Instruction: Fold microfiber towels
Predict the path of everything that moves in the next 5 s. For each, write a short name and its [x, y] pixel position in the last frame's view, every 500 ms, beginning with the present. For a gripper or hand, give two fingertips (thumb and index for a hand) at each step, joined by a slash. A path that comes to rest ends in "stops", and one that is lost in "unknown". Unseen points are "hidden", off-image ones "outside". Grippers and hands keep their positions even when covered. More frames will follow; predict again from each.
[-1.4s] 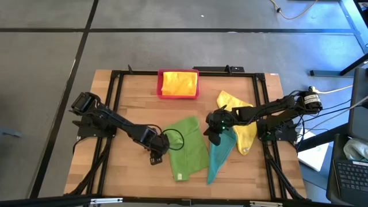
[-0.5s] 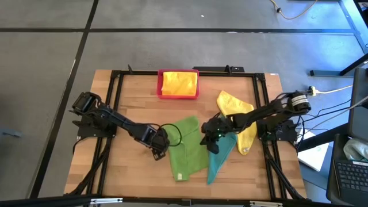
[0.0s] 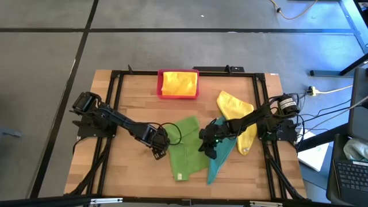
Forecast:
green microfiber towel: [187, 148] [187, 148] [187, 148] [184, 148] [176, 148] [171, 146] stops
human hand: outside outside outside outside outside outside outside outside [159, 5]/[163, 6] [200, 10]/[204, 11] [268, 13]/[272, 15]
robot's left gripper: [156, 142]/[159, 148] [154, 141]/[158, 147] [154, 143]/[155, 145] [150, 135]/[150, 135] [140, 119]/[140, 119] [139, 113]/[139, 114] [138, 111]/[141, 115] [139, 109]/[141, 114] [139, 113]/[140, 117] stops
robot's right gripper: [199, 151]/[199, 151] [199, 151]/[199, 151] [198, 150]/[198, 149] [199, 150]/[199, 150] [199, 151]/[199, 151] [200, 152]/[200, 152] [195, 147]/[195, 147] [191, 135]/[191, 131] [186, 129]/[183, 122] [181, 131]/[178, 125] [179, 135]/[176, 129]

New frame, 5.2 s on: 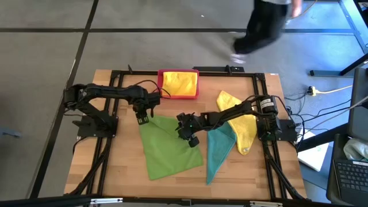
green microfiber towel: [171, 145] [171, 145] [171, 145] [171, 145] [171, 145] [171, 145] [171, 144] [172, 145] [174, 149] [175, 152] [176, 154]
human hand: [292, 14]/[295, 17] [317, 23]/[319, 27] [343, 32]/[343, 36] outside outside outside outside outside outside outside outside
robot's left gripper: [140, 110]/[141, 114] [138, 111]/[139, 115] [136, 113]/[137, 117] [142, 112]/[141, 116] [140, 111]/[140, 115] [141, 111]/[141, 115] [143, 111]/[143, 111] [138, 113]/[138, 113] [141, 133]/[141, 133] [146, 146]/[146, 146] [149, 151]/[149, 151]
robot's right gripper: [178, 137]/[176, 130] [178, 134]/[177, 133] [182, 131]/[182, 131] [180, 129]/[180, 129] [178, 130]/[178, 130] [178, 129]/[178, 129] [178, 122]/[178, 122] [188, 125]/[188, 124] [192, 133]/[192, 133] [198, 146]/[197, 146] [203, 155]/[203, 155]

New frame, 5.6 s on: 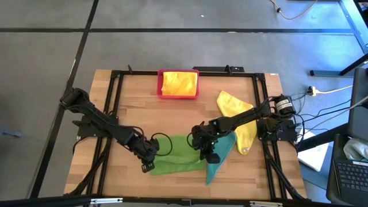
green microfiber towel: [178, 155] [178, 156] [178, 157] [179, 157] [179, 157] [179, 158] [179, 159] [179, 159] [180, 158] [180, 154] [168, 147]
robot's left gripper: [152, 161]/[152, 161] [149, 165]/[149, 165] [151, 164]/[151, 164] [153, 165]/[153, 165] [154, 171]/[154, 171] [153, 171]/[153, 171] [153, 169]/[154, 174] [152, 151]/[154, 156] [153, 141]/[155, 146] [152, 137]/[155, 141] [141, 126]/[144, 131]
robot's right gripper: [201, 160]/[201, 160] [202, 167]/[202, 167] [202, 170]/[202, 170] [204, 173]/[203, 172] [208, 172]/[207, 171] [207, 176]/[204, 171] [207, 177]/[204, 171] [201, 164]/[200, 159] [198, 151]/[198, 147] [197, 145]/[197, 140] [193, 144]/[194, 140]

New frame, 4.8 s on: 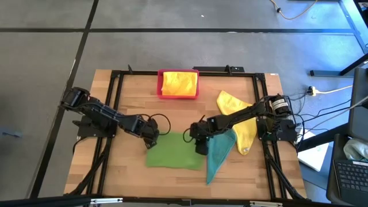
green microfiber towel: [175, 150] [158, 142] [158, 142] [159, 142] [159, 142] [160, 145] [159, 147] [157, 141] [154, 137] [148, 137] [144, 135]
robot's left gripper: [147, 131]/[150, 136] [135, 120]/[138, 125] [139, 120]/[143, 124] [144, 122]/[148, 126] [145, 121]/[150, 124] [148, 122]/[152, 125] [157, 124]/[160, 128] [154, 128]/[157, 132] [154, 128]/[157, 132] [151, 131]/[153, 136] [147, 124]/[148, 130]
robot's right gripper: [196, 144]/[197, 140] [186, 141]/[187, 136] [184, 129]/[188, 124] [184, 134]/[187, 128] [183, 138]/[185, 135] [187, 140]/[187, 139] [182, 140]/[182, 140] [170, 130]/[170, 130] [163, 126]/[163, 126] [144, 124]/[145, 124] [134, 122]/[135, 122]

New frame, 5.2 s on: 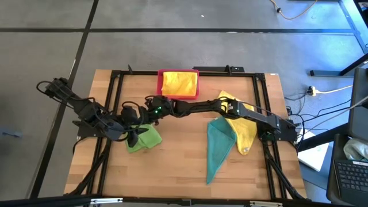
green microfiber towel: [142, 133] [141, 133] [140, 133] [140, 133] [140, 133] [140, 133] [149, 133] [165, 129] [175, 125] stops
robot's left gripper: [146, 124]/[148, 130] [146, 124]/[148, 129] [144, 117]/[146, 123] [143, 115]/[145, 121] [143, 114]/[145, 120] [142, 115]/[145, 120] [143, 115]/[145, 121] [144, 114]/[147, 119] [148, 114]/[151, 120] [158, 116]/[159, 122] [162, 113]/[160, 119]
robot's right gripper: [135, 123]/[135, 123] [133, 119]/[133, 120] [132, 118]/[133, 118] [129, 120]/[133, 121] [136, 127]/[141, 125] [143, 137]/[147, 134] [157, 144]/[161, 139] [188, 131]/[189, 123] [189, 126]/[190, 117] [196, 136]/[196, 127] [208, 134]/[210, 126]

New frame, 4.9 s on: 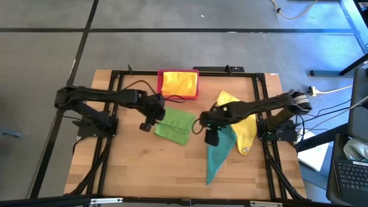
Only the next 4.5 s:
robot's right gripper: [206, 134]/[208, 126] [210, 133]/[212, 127] [196, 128]/[198, 120] [187, 134]/[187, 126] [188, 137]/[188, 128] [186, 134]/[187, 125] [187, 136]/[187, 128] [187, 133]/[187, 129] [185, 132]/[185, 131] [185, 135]/[185, 131]

